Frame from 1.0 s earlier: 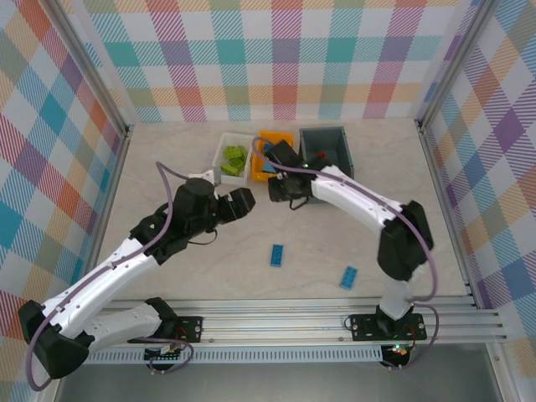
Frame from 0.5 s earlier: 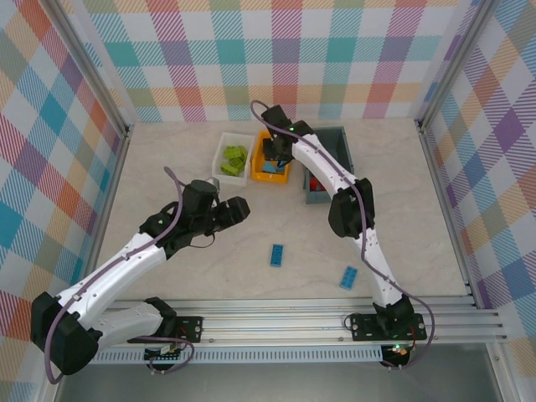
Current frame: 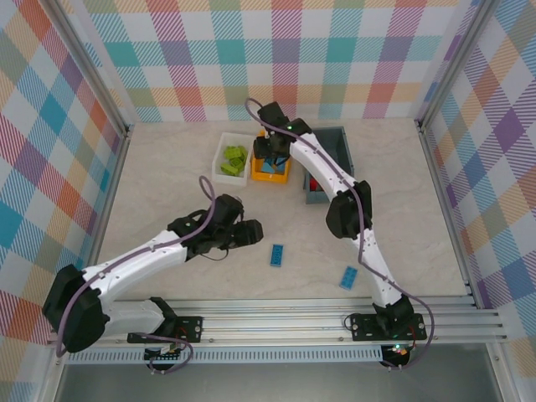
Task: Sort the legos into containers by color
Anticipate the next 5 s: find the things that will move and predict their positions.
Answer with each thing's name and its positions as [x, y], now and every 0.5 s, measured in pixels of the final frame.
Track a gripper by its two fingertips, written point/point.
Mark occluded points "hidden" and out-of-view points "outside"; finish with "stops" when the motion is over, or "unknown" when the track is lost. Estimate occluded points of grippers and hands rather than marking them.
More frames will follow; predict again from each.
blue lego brick: [276, 255] [276, 255] [275, 255] hidden [276, 157] [276, 158] [276, 158] [276, 158] hidden hidden [276, 158]
blue lego brick: [348, 277] [348, 277] [348, 277] [348, 277] [348, 277] [348, 277] [348, 277] [344, 277] hidden hidden [264, 159]
robot's left gripper: [240, 237]/[259, 233] [259, 250]/[280, 252] [271, 253]/[280, 255] [266, 191]/[274, 191] [267, 150]/[274, 149] [267, 154]/[283, 153] [284, 191]/[301, 194] [274, 235]/[292, 238] [231, 208]/[249, 204] [221, 188]/[236, 180] [225, 182]/[240, 174]
robot's right gripper: [259, 152]/[273, 151] [303, 176]/[320, 177] [329, 233]/[345, 236] [287, 241]/[303, 238] [283, 213]/[304, 208] [312, 222]/[336, 227] [337, 263]/[358, 275] [338, 272]/[348, 279] [291, 218]/[300, 219] [259, 149]/[266, 150] [256, 147]/[271, 148]

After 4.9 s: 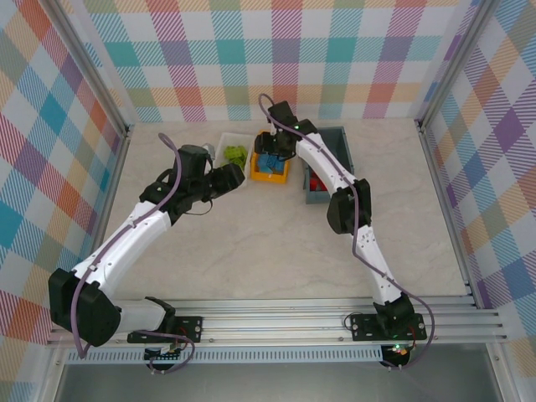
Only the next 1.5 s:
robot's left gripper: [224, 182]/[240, 175] [213, 184]/[231, 174] [159, 208]/[184, 189] [150, 226]/[179, 214]
robot's right gripper: [258, 149]/[272, 151] [260, 144]/[276, 144] [331, 181]/[364, 183] [365, 213]/[397, 218]

